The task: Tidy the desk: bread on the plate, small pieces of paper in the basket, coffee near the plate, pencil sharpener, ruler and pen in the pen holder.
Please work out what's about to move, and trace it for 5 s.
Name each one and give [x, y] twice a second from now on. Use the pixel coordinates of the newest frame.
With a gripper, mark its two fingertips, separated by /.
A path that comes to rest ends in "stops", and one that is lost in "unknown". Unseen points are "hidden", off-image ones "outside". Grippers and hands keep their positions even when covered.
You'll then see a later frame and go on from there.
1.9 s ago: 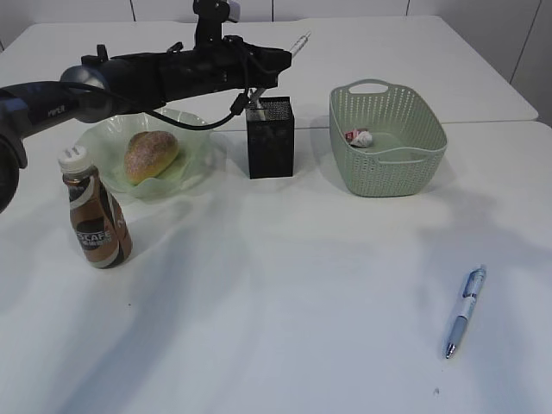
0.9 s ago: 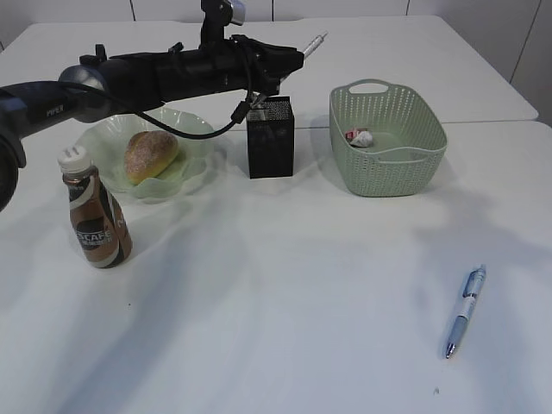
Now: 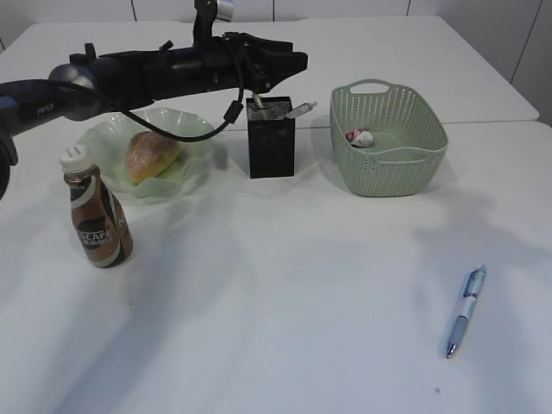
robot's left gripper: [290, 47]/[301, 56] [253, 22]/[266, 27] [224, 75]/[239, 79] [183, 92]/[201, 95] [149, 80]/[172, 83] [193, 84]/[215, 86] [169, 26]/[186, 26] [120, 38]/[140, 39] [69, 66]/[90, 67] [32, 83]/[55, 84] [28, 116]/[51, 118]
robot's right gripper: outside outside outside outside outside outside outside outside [535, 216]/outside [493, 247]/[526, 262] [478, 269]/[514, 291]

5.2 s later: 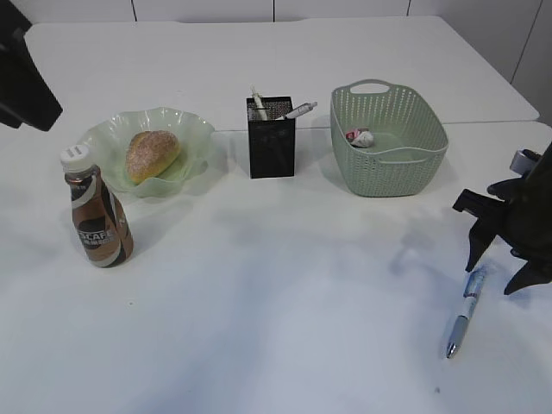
blue and white pen: [466, 311] [466, 311] [466, 311] [466, 311] [466, 311] [467, 311] [467, 311] [467, 310] [467, 306] [462, 250] [454, 180]
robot's right gripper: [475, 272]/[510, 293] [466, 278]/[500, 300] [461, 282]/[494, 304] [457, 283]/[490, 304] [460, 290]/[493, 310] [468, 296]/[488, 308] [470, 298]/[485, 307] [471, 299]/[484, 306] [472, 300]/[485, 308] [464, 247]/[477, 253] [463, 156]/[476, 160]

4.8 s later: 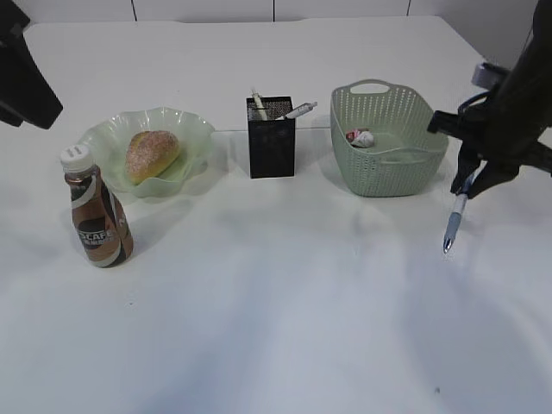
blue and white pen: [458, 210] [450, 147] [413, 119] [369, 74] [356, 44] [344, 14] [317, 19] [295, 34] [289, 50] [282, 55] [275, 62]
robot's right gripper: [461, 199]/[473, 204] [452, 128]/[464, 131] [411, 103]/[421, 106] [372, 58]/[379, 60] outside outside [325, 0]/outside [297, 15]/[305, 12] [293, 36]/[300, 33] [287, 39]/[294, 35] [281, 45]/[287, 41]

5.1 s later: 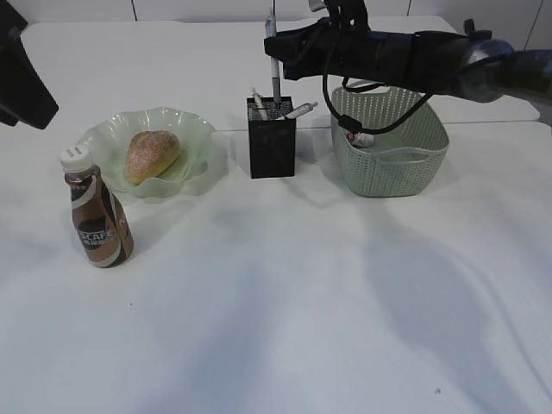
blue and white pen: [274, 63] [269, 95] [271, 110] [274, 119] stops
robot's left gripper: [23, 113]/[46, 115] [23, 113]/[45, 115] [23, 113]/[45, 115] [13, 111]/[36, 115] outside/[21, 109] outside/[5, 89] outside outside outside outside outside
robot's right gripper: [280, 48]/[287, 44] [277, 53]/[288, 47] [274, 54]/[289, 46] [272, 45]/[287, 40] [284, 82]/[297, 80] [336, 120]/[348, 123] [408, 114]/[424, 114] [456, 27]/[476, 27] [516, 96]/[538, 95] outside outside

